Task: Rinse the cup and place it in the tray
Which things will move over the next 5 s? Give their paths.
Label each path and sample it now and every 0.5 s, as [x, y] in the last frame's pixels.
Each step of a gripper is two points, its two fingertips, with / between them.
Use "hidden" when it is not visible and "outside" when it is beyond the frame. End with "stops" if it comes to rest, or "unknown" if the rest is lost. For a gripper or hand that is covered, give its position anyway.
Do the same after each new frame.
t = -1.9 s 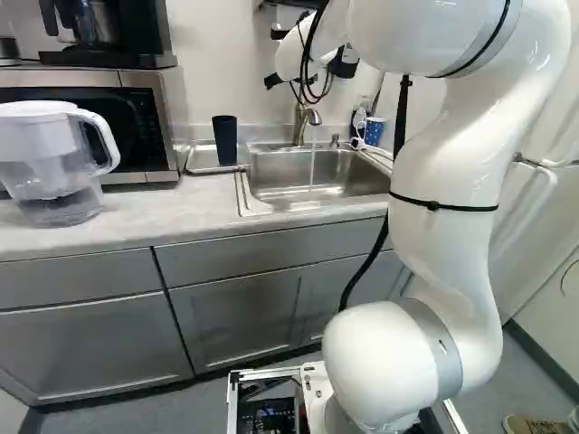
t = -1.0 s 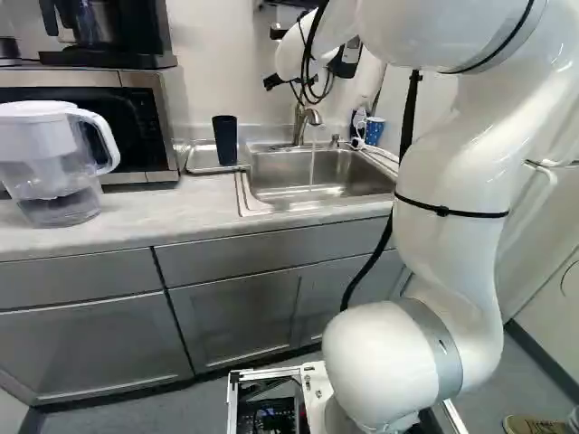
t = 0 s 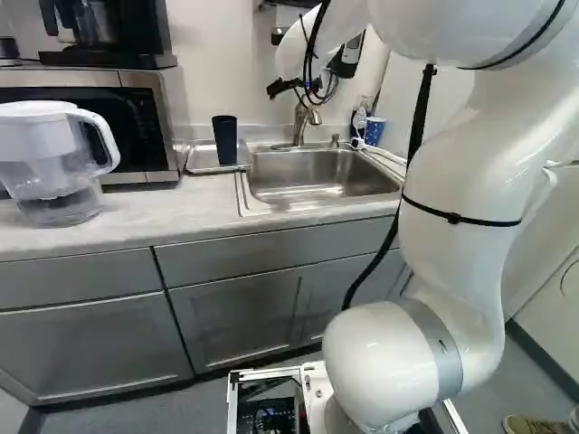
black robot gripper: [271, 98]/[309, 89] [266, 93]/[307, 87] [261, 93]/[305, 88] [264, 104]/[308, 99] [268, 116]/[312, 110] [272, 125]/[316, 116] [280, 130]/[324, 121] [287, 135]/[331, 125] [294, 138]/[339, 128] stops

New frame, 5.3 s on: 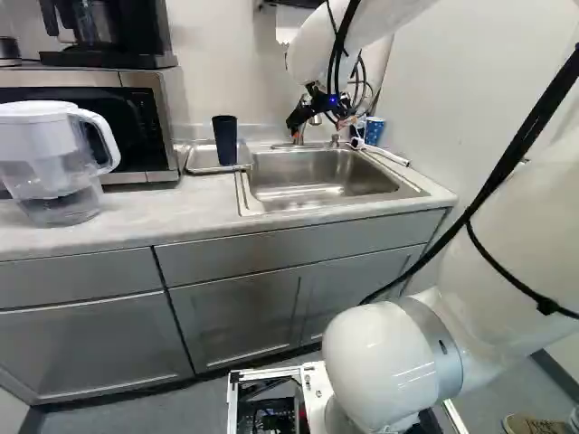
metal faucet handle: [301, 95] [301, 95] [301, 95] [298, 94] [295, 93] [291, 92] [288, 92] [285, 91] [281, 90] stops

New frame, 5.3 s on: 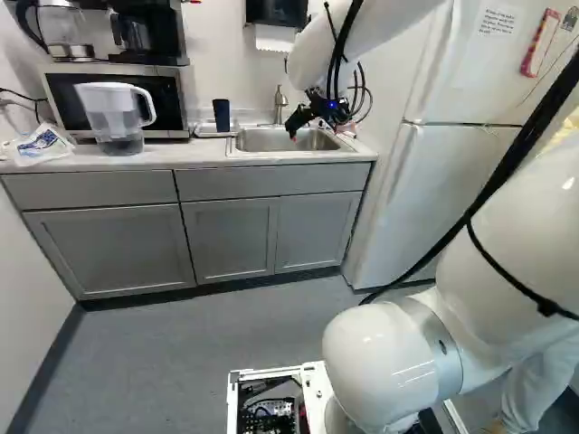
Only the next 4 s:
black robot gripper: [294, 141]/[338, 131] [290, 148]/[336, 139] [285, 157]/[331, 150] [282, 167]/[328, 161] [282, 179]/[329, 173] [285, 189]/[333, 185] [289, 196]/[337, 192] [292, 203]/[341, 200] [293, 203]/[342, 201]

